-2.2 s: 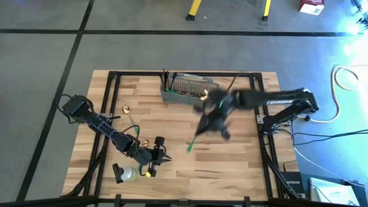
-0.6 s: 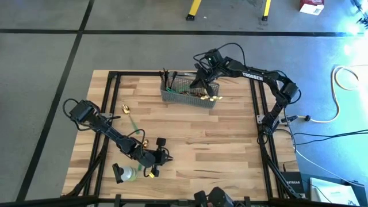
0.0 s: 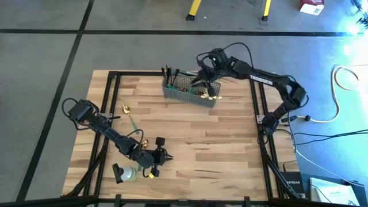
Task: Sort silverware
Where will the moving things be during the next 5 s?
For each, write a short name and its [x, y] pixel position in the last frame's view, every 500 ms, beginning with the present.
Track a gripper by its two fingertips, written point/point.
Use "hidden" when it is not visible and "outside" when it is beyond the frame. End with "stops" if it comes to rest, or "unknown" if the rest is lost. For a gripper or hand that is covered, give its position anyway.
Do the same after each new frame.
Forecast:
green-handled gold spoon: [143, 154] [143, 154] [143, 154] [143, 154] [143, 154] [143, 154] hidden hidden [145, 152] [155, 145] [172, 133]
robot's left gripper: [173, 157]/[173, 158] [161, 145]/[161, 145] [154, 144]/[154, 144] [148, 145]/[148, 145] [145, 147]/[148, 150] [145, 145]/[149, 149] [141, 147]/[145, 151] [142, 149]/[146, 153] [144, 149]/[144, 149] [155, 142]/[155, 142] [176, 123]/[176, 123]
robot's right gripper: [191, 87]/[190, 85] [184, 122]/[183, 120] [179, 140]/[177, 139] [180, 142]/[178, 140] [182, 142]/[180, 140] [182, 142]/[181, 140] [182, 142]/[181, 140] [183, 143]/[182, 141] [185, 143]/[183, 141] [196, 150]/[194, 149] [202, 138]/[202, 137]

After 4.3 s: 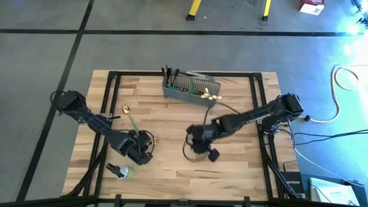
green-handled gold spoon: [148, 150] [165, 138] [182, 126] [199, 114] [198, 109] [198, 107] [197, 105] [196, 100] [193, 98] [185, 82] [189, 74]
robot's left gripper: [148, 146]/[148, 146] [166, 133]/[166, 133] [191, 120]/[191, 120] [202, 109]/[202, 109] [199, 99]/[199, 99] [197, 98]/[197, 98] [197, 98]/[197, 98] [197, 99]/[197, 99] [198, 101]/[198, 104] [201, 112]/[197, 122] [182, 117]/[181, 127]
robot's right gripper: [193, 151]/[191, 149] [202, 141]/[201, 140] [208, 125]/[208, 125] [203, 143]/[203, 142] [197, 129]/[202, 122] [196, 119]/[204, 110] [197, 114]/[201, 109] [201, 109]/[201, 109] [201, 109]/[201, 109] [206, 96]/[206, 95] [202, 60]/[202, 60]

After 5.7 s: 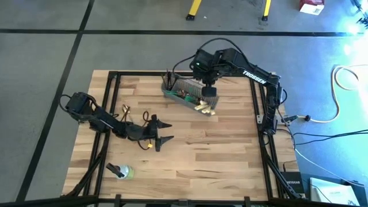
robot's left gripper: [172, 126]/[174, 136] [171, 127]/[173, 137] [171, 127]/[173, 136] [170, 127]/[173, 136] [169, 127]/[172, 136] [169, 127]/[172, 136] [167, 115]/[171, 124] [145, 104]/[153, 108] [138, 109]/[145, 111] [132, 116]/[140, 117] [133, 116]/[141, 118]
robot's right gripper: [204, 80]/[204, 80] [205, 70]/[205, 70] [207, 88]/[207, 88] [202, 93]/[202, 93] [201, 92]/[201, 92] [206, 97]/[206, 95] [195, 92]/[195, 85] [190, 99]/[190, 91] [190, 113]/[189, 104] stops

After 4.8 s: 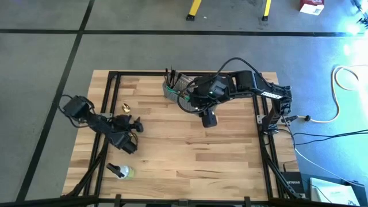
green-handled gold spoon: [131, 118] [136, 110] [136, 110] [136, 110] [136, 110] [136, 110] [136, 110] [137, 114] [150, 120] [156, 134] [160, 149]
robot's left gripper: [132, 116]/[140, 118] [133, 117]/[141, 118] [129, 115]/[137, 121] [138, 112]/[144, 119] [134, 111]/[138, 119] [135, 105]/[140, 113] [134, 109]/[137, 114] [136, 114]/[137, 115] [151, 121]/[151, 121] [160, 142]/[160, 142] [162, 154]/[162, 154]
robot's right gripper: [190, 112]/[189, 103] [190, 112]/[189, 103] [190, 113]/[189, 103] [191, 114]/[189, 104] [191, 113]/[189, 104] [191, 114]/[189, 105] [192, 114]/[189, 105] [196, 115]/[194, 106] [212, 110]/[211, 102] [203, 140]/[200, 133] [191, 138]/[189, 132]

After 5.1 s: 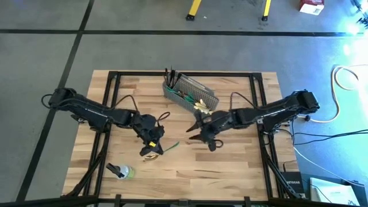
green-handled gold spoon: [161, 152] [161, 151] [161, 151] [161, 151] [161, 151] [162, 151] [162, 151] [172, 142] hidden [190, 80] [188, 81]
robot's left gripper: [162, 154]/[162, 154] [163, 153]/[163, 153] [163, 153]/[163, 153] [163, 152]/[163, 152] [163, 152]/[163, 152] [163, 152]/[163, 152] [162, 153]/[162, 153] [168, 144]/[165, 147] [150, 104]/[151, 109] [144, 89]/[147, 93] [147, 86]/[150, 90]
robot's right gripper: [189, 139]/[187, 133] [183, 144]/[180, 139] [180, 146]/[177, 140] [179, 146]/[176, 141] [176, 145]/[175, 143] [176, 146]/[175, 145] [176, 146]/[176, 146] [184, 147]/[184, 147] [186, 100]/[186, 100] [194, 80]/[194, 80] [196, 83]/[196, 83]

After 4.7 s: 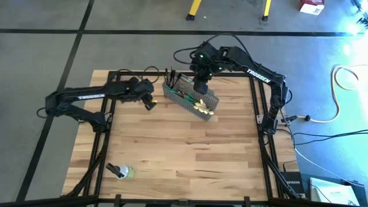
green-handled gold spoon: [190, 80] [187, 82] [184, 84] stops
robot's left gripper: [147, 90]/[150, 94] [147, 83]/[151, 87] [149, 85]/[152, 88] [159, 91]/[161, 96] [160, 109]/[162, 114] [156, 117]/[156, 122] [156, 116]/[156, 121] [152, 117]/[152, 121] [152, 118]/[152, 122] [152, 117]/[152, 122] [152, 122]/[152, 126]
robot's right gripper: [194, 81]/[194, 81] [194, 85]/[194, 85] [186, 85]/[187, 84] [183, 94]/[183, 88] [193, 124]/[191, 116] [216, 130]/[214, 122] [222, 133]/[220, 126] [223, 135]/[221, 128] [231, 134]/[228, 126] [227, 131]/[227, 130] [227, 131]/[227, 129]

